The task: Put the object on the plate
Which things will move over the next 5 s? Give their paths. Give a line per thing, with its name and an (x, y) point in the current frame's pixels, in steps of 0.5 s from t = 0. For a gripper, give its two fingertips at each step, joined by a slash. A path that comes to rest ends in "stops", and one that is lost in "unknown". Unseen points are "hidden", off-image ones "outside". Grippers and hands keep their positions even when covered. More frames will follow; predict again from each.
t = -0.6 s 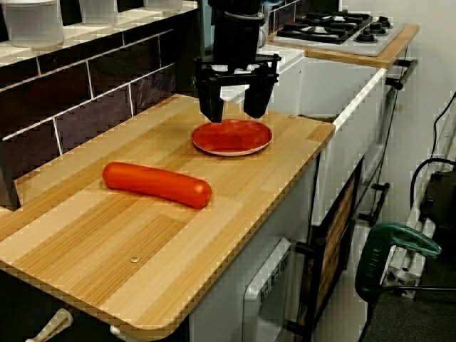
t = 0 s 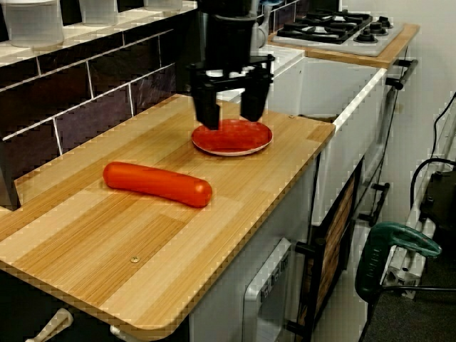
red toy sausage: (157, 183) (157, 183) (157, 183) (157, 183) (157, 183) (157, 183) (157, 184) (158, 177) (162, 140) (166, 103) (193, 51)
black robot gripper: (212, 128)/(247, 119) (198, 140)/(228, 126) (183, 152)/(209, 133) (169, 161)/(193, 139) (161, 159)/(187, 137) (160, 171)/(185, 150) (164, 192)/(185, 171) (167, 201)/(186, 182) (170, 164)/(190, 145) (172, 126)/(193, 108) (195, 73)/(214, 60)

